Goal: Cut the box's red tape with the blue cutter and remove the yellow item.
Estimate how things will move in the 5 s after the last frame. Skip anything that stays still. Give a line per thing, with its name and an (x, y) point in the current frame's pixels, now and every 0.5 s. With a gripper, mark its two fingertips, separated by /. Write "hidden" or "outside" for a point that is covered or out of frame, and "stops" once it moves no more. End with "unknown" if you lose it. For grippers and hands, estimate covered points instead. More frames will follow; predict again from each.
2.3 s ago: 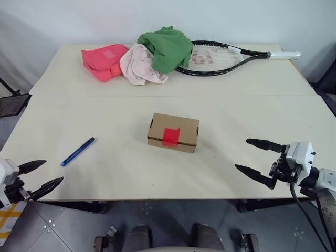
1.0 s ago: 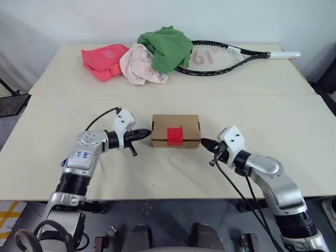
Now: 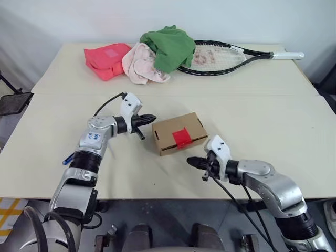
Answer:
cardboard box with red tape: (179, 133) (179, 137) (180, 140) stops
blue cutter: (79, 151) (78, 151) (77, 152) (77, 152) (75, 153) (78, 152) (77, 153) (75, 154) (74, 154) (115, 166) (157, 177)
left gripper: (156, 117)/(156, 118) (165, 144)/(165, 146) (172, 160)/(172, 161) (131, 152)/(134, 157) (33, 153)/(55, 160) (36, 148)/(54, 160) (47, 151)/(61, 160) (59, 154)/(68, 161) (71, 158)/(74, 161) (112, 167)/(113, 171) (152, 177)/(152, 180)
right gripper: (187, 159)/(187, 161) (192, 138)/(192, 140) (197, 133)/(197, 135) (228, 131)/(225, 139) (206, 131)/(200, 163) (194, 143)/(191, 181) (197, 140)/(193, 177) (200, 138)/(195, 174) (202, 135)/(196, 171) (212, 155)/(208, 180) (223, 176)/(220, 190)

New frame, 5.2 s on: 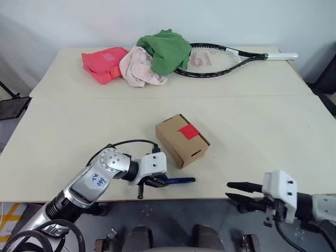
cardboard box with red tape: (182, 140) (187, 141) (188, 141) stops
blue cutter: (173, 181) (181, 186) (182, 185) (183, 185) (185, 185) (185, 185) (185, 185) (189, 185) (203, 175) (215, 168) (217, 167)
left gripper: (168, 181)/(168, 184) (175, 185)/(176, 188) (176, 185)/(176, 188) (177, 184)/(177, 188) (178, 184)/(178, 188) (178, 184)/(178, 188) (178, 184)/(178, 188) (182, 182)/(181, 186) (196, 172)/(194, 177) (209, 164)/(208, 169) (210, 163)/(209, 168)
right gripper: (227, 184)/(225, 194) (196, 177)/(196, 180) (192, 183)/(192, 185) (184, 185)/(184, 187) (198, 185)/(198, 187) (190, 184)/(190, 186) (185, 185)/(185, 187) (213, 183)/(213, 192) (231, 172)/(226, 185) (223, 164)/(213, 175) (216, 164)/(207, 172)

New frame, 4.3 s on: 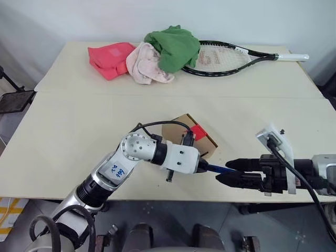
blue cutter: (214, 169) (216, 168) (217, 167) (217, 166) (228, 163) (281, 153) (275, 132) (233, 117) (213, 118) (211, 121) (210, 123)
left gripper: (208, 165)/(207, 170) (210, 164)/(209, 169) (210, 163)/(208, 168) (211, 156)/(208, 171) (197, 147)/(194, 174) (176, 139)/(175, 148) (175, 129)/(175, 131) (180, 126)/(180, 128) stops
right gripper: (225, 164)/(215, 177) (219, 164)/(209, 173) (214, 165)/(208, 170) (213, 164)/(210, 168) (232, 163)/(229, 166) (286, 155)/(283, 159) (281, 134)/(277, 139) (235, 117)/(232, 121) (212, 117)/(209, 120) (209, 120)/(207, 123) (209, 121)/(206, 125)

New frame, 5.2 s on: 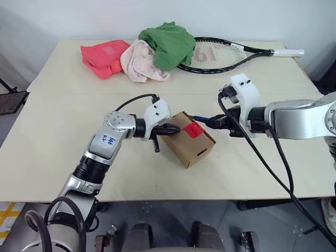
blue cutter: (208, 121) (211, 119) (210, 121) (210, 117) (212, 127) (219, 134) (237, 137) (265, 131) (279, 137) (273, 150) hidden
left gripper: (181, 129)/(181, 130) (181, 129)/(181, 130) (181, 129)/(181, 130) (181, 129)/(181, 130) (181, 129)/(181, 130) (183, 129)/(183, 131) (182, 128)/(182, 129) (173, 123)/(173, 125) (157, 127)/(157, 129) (149, 139)/(149, 140) (155, 143)/(155, 144)
right gripper: (207, 120)/(205, 123) (210, 117)/(207, 121) (209, 119)/(206, 123) (209, 115)/(206, 119) (210, 126)/(208, 129) (218, 133)/(215, 136) (236, 135)/(233, 138) (264, 131)/(262, 134) (285, 132)/(277, 137) (269, 137)/(257, 143) (216, 136)/(214, 139)

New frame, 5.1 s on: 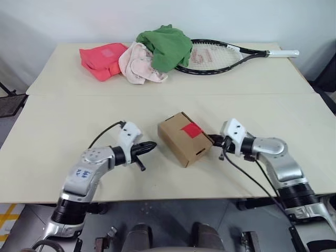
cardboard box with red tape: (185, 139) (182, 146) (181, 146) (180, 146) (180, 146) (181, 147) stops
left gripper: (156, 143)/(156, 145) (163, 153)/(163, 154) (145, 151)/(145, 152) (165, 139)/(165, 141) (179, 137)/(179, 138) (180, 137)/(180, 138) (181, 138)/(181, 139) (182, 138)/(182, 140) (181, 139)/(181, 140) stops
right gripper: (206, 135)/(206, 138) (200, 154)/(200, 156) (222, 148)/(219, 153) (209, 142)/(206, 146) (197, 140)/(195, 142) (198, 141)/(197, 144) (204, 145)/(202, 147) (210, 150)/(209, 151) (206, 149)/(204, 150) (199, 148)/(198, 149) (197, 150)/(196, 151)

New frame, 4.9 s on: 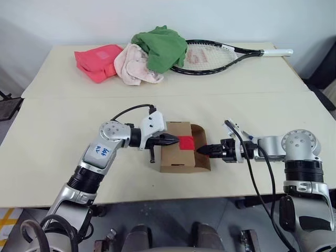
cardboard box with red tape: (183, 148) (183, 146) (194, 140) (198, 138) (197, 139) (196, 141) (197, 137) (196, 138) (194, 141) (193, 142) (198, 138)
blue cutter: (265, 146) (264, 146) (269, 147) (269, 147) (269, 146) (268, 145) (269, 146) stops
left gripper: (180, 139)/(180, 141) (175, 139)/(175, 140) (174, 139)/(174, 140) (171, 141)/(171, 143) (167, 140)/(167, 141) (158, 136)/(158, 138) (195, 135)/(195, 137) (177, 149)/(177, 151) (158, 158)/(158, 160) (161, 156)/(161, 157) (155, 150)/(155, 153)
right gripper: (197, 150)/(196, 151) (196, 150)/(195, 151) (212, 138)/(210, 139) (217, 132)/(216, 133) (217, 131)/(215, 132) (217, 130)/(215, 132) (218, 125)/(216, 127) (221, 125)/(220, 127) (226, 125)/(224, 128) (221, 131)/(219, 133) (244, 120)/(226, 130)

